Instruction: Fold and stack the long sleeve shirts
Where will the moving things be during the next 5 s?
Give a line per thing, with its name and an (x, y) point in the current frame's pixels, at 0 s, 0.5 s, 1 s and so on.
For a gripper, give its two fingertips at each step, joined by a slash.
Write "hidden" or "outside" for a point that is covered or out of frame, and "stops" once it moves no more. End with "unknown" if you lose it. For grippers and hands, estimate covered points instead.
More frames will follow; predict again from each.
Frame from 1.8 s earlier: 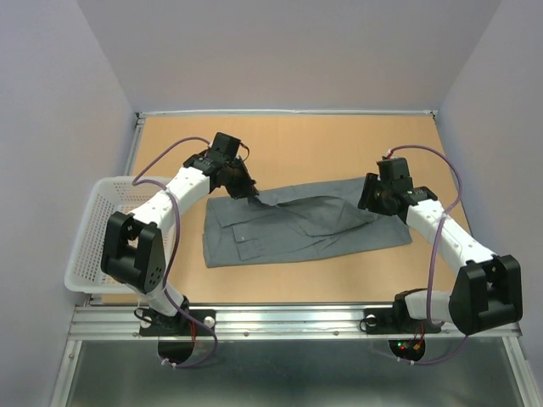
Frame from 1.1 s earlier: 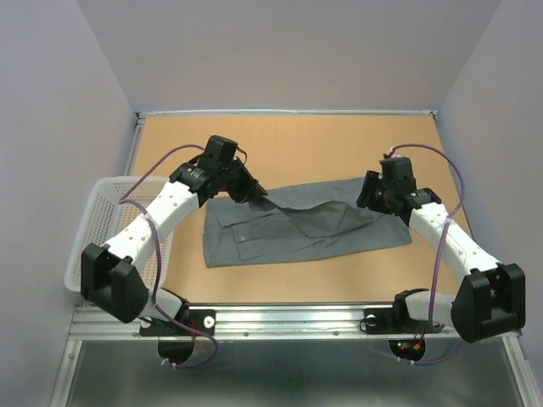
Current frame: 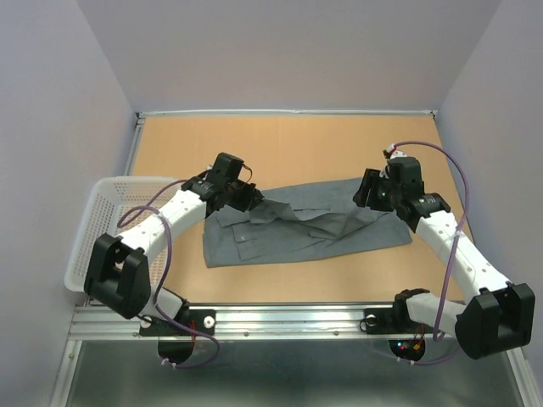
robot's left gripper: (261, 200)/(263, 197) (258, 172)/(268, 162) (231, 178)/(254, 169) (249, 213)/(267, 209) (252, 209)/(269, 205) (251, 207)/(267, 201) (252, 205)/(267, 196) (254, 208)/(263, 200) stops
robot's right gripper: (354, 198)/(369, 200) (342, 201)/(358, 200) (302, 201)/(317, 193) (326, 192)/(344, 188) (330, 193)/(353, 190) (332, 191)/(358, 189) (333, 192)/(359, 190) (334, 195)/(360, 193) (334, 195)/(360, 193) (334, 195)/(360, 193) (327, 200)/(350, 195)

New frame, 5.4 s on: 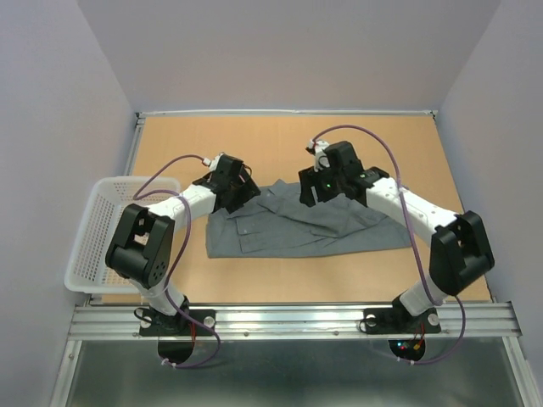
robot's left gripper: (242, 204)/(258, 193) (235, 200)/(252, 190) (233, 202)/(251, 194) (240, 204)/(258, 196) (247, 199)/(262, 187) (253, 206)/(263, 190) (257, 208)/(265, 192) (261, 203)/(265, 194) (263, 202)/(264, 199) (260, 193)/(260, 193) (252, 192)/(252, 192)
robot's right gripper: (300, 200)/(317, 192) (273, 194)/(282, 190) (273, 201)/(274, 200) (270, 191)/(270, 191) (270, 189)/(270, 189) (270, 194)/(270, 194) (271, 197)/(271, 197) (274, 204)/(274, 204) (276, 204)/(276, 204) (283, 187)/(299, 184) (334, 195)/(352, 200)

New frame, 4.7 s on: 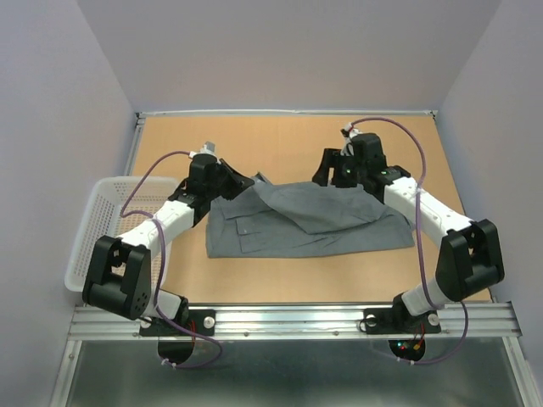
robot's left gripper: (253, 182)/(253, 182) (257, 200)/(257, 200) (249, 193)/(249, 193) (252, 197)/(253, 197) (252, 197)/(253, 197) (251, 195)/(252, 194) (254, 187)/(255, 186) (250, 185)/(252, 185) (249, 193)/(252, 192) (237, 197)/(255, 192) (250, 190)/(271, 190)
robot's right gripper: (312, 180)/(330, 180) (344, 203)/(361, 208) (354, 209)/(370, 215) (354, 207)/(371, 215) (359, 220)/(369, 231) (353, 218)/(360, 227) (354, 220)/(357, 225) (354, 222)/(354, 222) (363, 226)/(363, 226) (359, 210)/(372, 217) (351, 207)/(369, 212)

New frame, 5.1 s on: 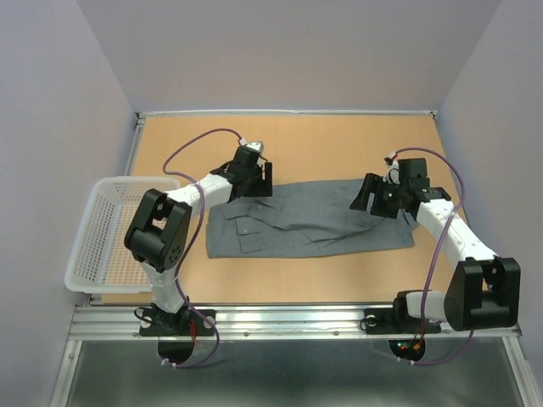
robot's left gripper: (251, 191)/(271, 191) (261, 196)/(267, 196) (261, 200)/(261, 200) (255, 199)/(255, 199) (256, 192)/(258, 191) (254, 195)/(264, 195) (269, 211)/(280, 214) (268, 223)/(278, 225) (265, 220)/(275, 223) stops
robot's right gripper: (350, 207)/(369, 212) (351, 204)/(372, 210) (351, 204)/(373, 209) (350, 204)/(372, 210) (349, 207)/(369, 211) (346, 211)/(360, 212) (345, 216)/(356, 216) (339, 216)/(353, 216) (346, 213)/(346, 213) (368, 203)/(385, 207) (375, 197)/(384, 205)

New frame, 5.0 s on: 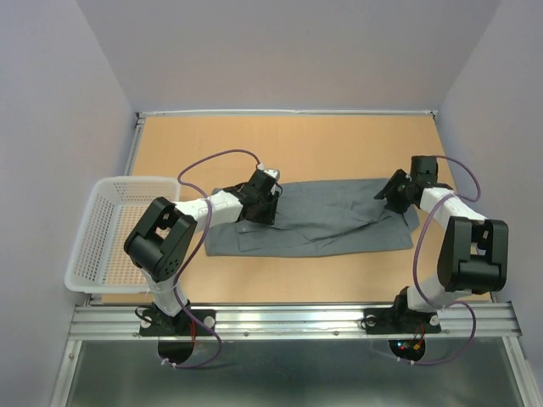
robot's left gripper: (262, 219)/(272, 221) (262, 219)/(272, 220) (261, 218)/(272, 220) (260, 218)/(273, 220) (260, 217)/(272, 219) (281, 194)/(291, 195) (282, 204)/(291, 205) (280, 202)/(289, 202) (280, 202)/(289, 202) (279, 196)/(288, 195) (271, 192)/(288, 192)
robot's right gripper: (375, 197)/(384, 205) (378, 204)/(385, 210) (370, 192)/(379, 198) (325, 215)/(335, 223) (342, 214)/(353, 222) (312, 221)/(320, 224) (311, 245)/(317, 247) (316, 246)/(321, 247) (303, 233)/(307, 234) (308, 248)/(312, 248) (317, 235)/(322, 235)

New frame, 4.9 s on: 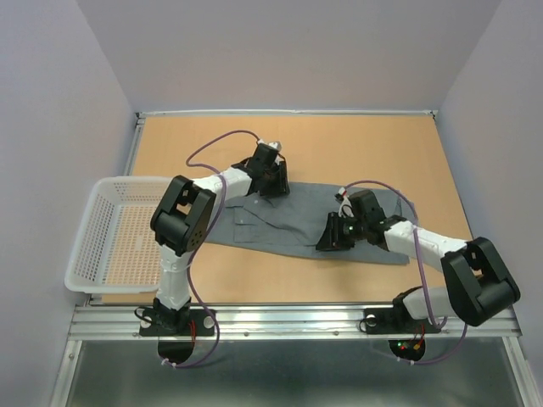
grey long sleeve shirt: (308, 222) (308, 222) (308, 222) (308, 222) (307, 222) (317, 214) (327, 206) stops
robot's left gripper: (276, 192)/(288, 191) (290, 203)/(304, 210) (301, 231)/(305, 234) (282, 208)/(301, 219) (240, 199)/(258, 200) (242, 207)/(260, 206) (285, 233)/(302, 240) (303, 194)/(317, 198) (304, 201)/(312, 203) (282, 213)/(300, 215) (285, 222)/(300, 222)
robot's right gripper: (315, 248)/(320, 248) (331, 217)/(336, 219) (348, 223)/(351, 226) (371, 208)/(390, 220) (373, 228)/(388, 239) (366, 183)/(381, 190) (345, 142)/(363, 146) (362, 169)/(372, 173) (352, 185)/(355, 188) (349, 182)/(357, 189) (356, 193)/(375, 201)

